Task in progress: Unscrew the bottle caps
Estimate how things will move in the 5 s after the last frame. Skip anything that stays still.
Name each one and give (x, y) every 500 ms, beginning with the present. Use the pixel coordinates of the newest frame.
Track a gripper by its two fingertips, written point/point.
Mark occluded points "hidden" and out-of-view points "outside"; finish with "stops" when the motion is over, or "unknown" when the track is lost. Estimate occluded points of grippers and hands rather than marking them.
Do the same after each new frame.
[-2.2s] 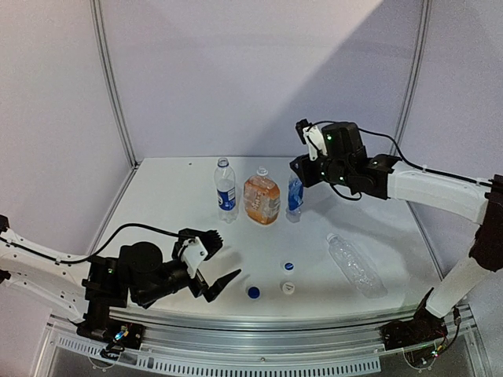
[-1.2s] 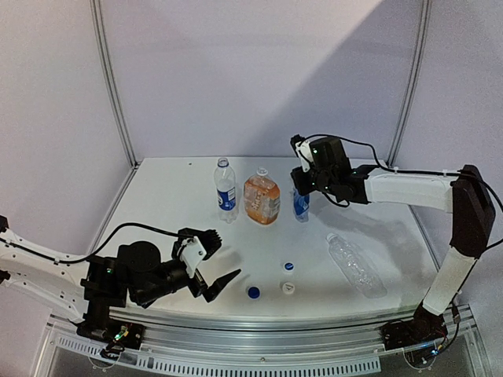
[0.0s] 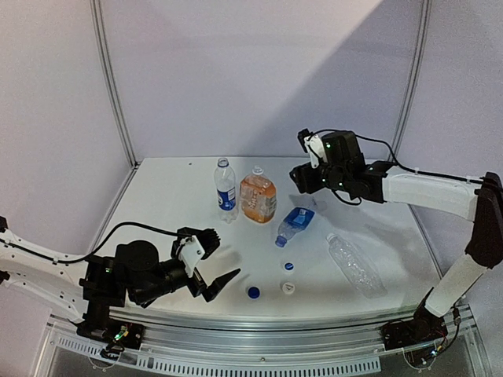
clear unlabelled bottle: (357, 267) (357, 267) (357, 267) (350, 266) (341, 265) (342, 248) (329, 219) (303, 217) (300, 218) (299, 218) (256, 224)
white cap with blue top: (331, 237) (331, 237) (331, 237) hidden hidden hidden hidden (299, 171) (303, 173) (308, 175) (273, 187)
robot's left gripper: (215, 234)/(239, 270) (214, 233)/(239, 269) (211, 231)/(237, 265) (210, 231)/(237, 264) (209, 230)/(236, 263) (209, 230)/(236, 263) (234, 232)/(261, 263) (281, 226)/(309, 256) (288, 222)/(313, 248) (288, 222)/(308, 244) (246, 224)/(264, 246)
robot's right gripper: (292, 174)/(312, 166) (313, 206)/(332, 197) (333, 247)/(351, 236) (333, 269)/(356, 254) (330, 271)/(352, 256) (332, 260)/(350, 250) (328, 217)/(344, 210) (291, 229)/(302, 215) (293, 233)/(303, 216) (285, 235)/(296, 218) (303, 224)/(317, 199)

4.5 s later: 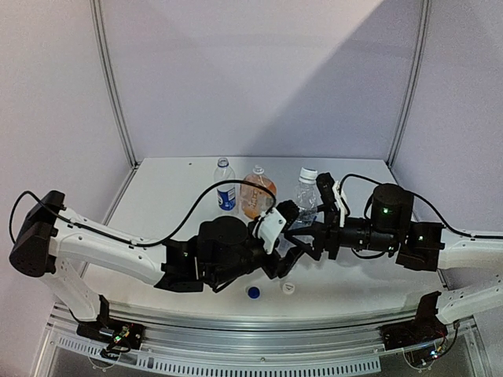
clear unlabelled bottle: (299, 218) (253, 225) (239, 249) (243, 259) (246, 258) (247, 259) (248, 260) (247, 268) (250, 268) (249, 266) (248, 263)
white cap with blue top: (308, 175) (270, 188) (266, 232) (277, 248) (282, 249) (283, 250) (284, 252) (282, 263) (283, 261) (282, 258) (282, 255)
robot's left gripper: (288, 222)/(307, 244) (243, 226)/(261, 248) (219, 240)/(231, 261) (227, 250)/(234, 269) (230, 250)/(238, 268) (231, 250)/(238, 268) (233, 252)/(239, 269) (233, 257)/(239, 275) (232, 258)/(238, 274) (232, 257)/(237, 273) (231, 254)/(237, 270)
robot's right gripper: (285, 236)/(296, 218) (306, 220)/(321, 196) (290, 197)/(308, 188) (288, 247)/(301, 247) (281, 243)/(289, 247) (281, 246)/(287, 249) (283, 249)/(287, 248) (286, 270)/(284, 257) (292, 295)/(282, 253) (285, 239)/(301, 212) (283, 253)/(296, 257)

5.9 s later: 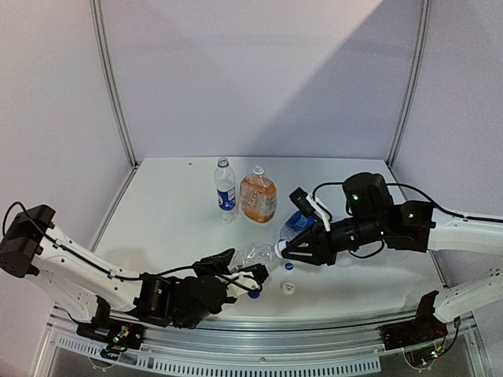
clear unlabelled bottle: (247, 259) (248, 268) (251, 266) (250, 264) (250, 264) (250, 264) (250, 265) (251, 266) (253, 267) (249, 266) (241, 248)
white cap with blue top: (281, 249) (283, 263) (284, 260) (284, 258) (284, 258) (284, 259) (285, 259) (287, 261) (289, 262) (291, 262) (303, 246)
robot's left gripper: (232, 252)/(240, 267) (231, 257)/(236, 272) (233, 256)/(239, 272) (233, 256)/(238, 270) (233, 255)/(238, 270) (233, 255)/(238, 270) (233, 255)/(239, 270) (233, 255)/(239, 270) (241, 255)/(248, 271) (237, 263)/(242, 279) (236, 258)/(242, 274)
robot's right gripper: (285, 252)/(288, 246) (287, 266)/(283, 252) (305, 289)/(303, 246) (294, 193)/(309, 183) (280, 243)/(291, 249) (281, 251)/(288, 258) (282, 255)/(288, 262) (285, 259)/(290, 262) (294, 261)/(294, 248) (293, 267)/(289, 256) (304, 253)/(301, 242)

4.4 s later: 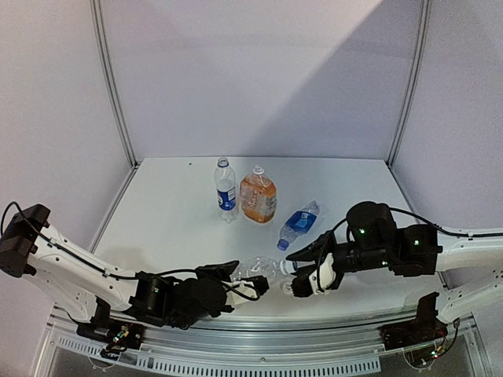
clear unlabelled bottle: (251, 270) (243, 253) (233, 236) (218, 222) (216, 221) (216, 221) (223, 228) (230, 236) (236, 241) (237, 243) (256, 236)
white cap with blue top: (288, 266) (300, 250) (309, 238) hidden hidden hidden hidden (317, 282) stops
robot's left gripper: (237, 263)/(242, 279) (238, 262)/(243, 278) (211, 233)/(223, 247) (203, 227)/(216, 241) (201, 227)/(214, 240) (201, 228)/(214, 241) (206, 231)/(219, 245) (222, 243)/(232, 257) (232, 252)/(241, 268) (234, 255)/(242, 270) (227, 245)/(246, 278)
robot's right gripper: (292, 269)/(288, 257) (303, 254)/(300, 243) (309, 230)/(313, 217) (311, 258)/(318, 251) (314, 281)/(321, 275) (311, 284)/(321, 275) (298, 251)/(310, 243) (277, 238)/(285, 225) (258, 229)/(262, 215) (251, 227)/(252, 216) (248, 227)/(251, 220)

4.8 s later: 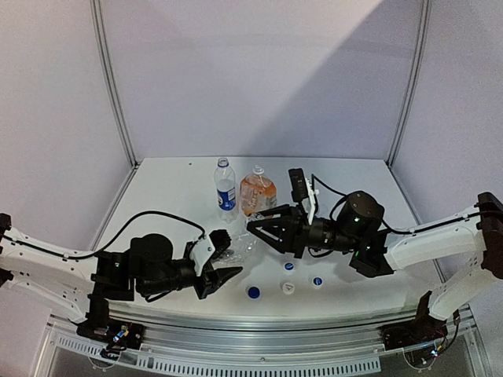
clear unlabelled bottle: (237, 243) (286, 224) (325, 211) (342, 206) (339, 208) stops
robot's left gripper: (233, 254)/(241, 269) (224, 241)/(246, 273) (224, 240)/(246, 272) (225, 241)/(247, 273) (229, 243)/(250, 276) (230, 244)/(252, 277) (231, 245)/(252, 278) (231, 245)/(252, 278) (231, 245)/(252, 278) (226, 241)/(249, 272) (184, 217)/(216, 233)
robot's right gripper: (248, 226)/(249, 219) (274, 208)/(281, 202) (334, 180)/(345, 177) (341, 178)/(351, 177) (338, 178)/(347, 178) (336, 182)/(346, 181) (335, 181)/(345, 181) (334, 182)/(347, 181) (335, 182)/(351, 181) (341, 179)/(359, 179) (355, 190)/(381, 190)

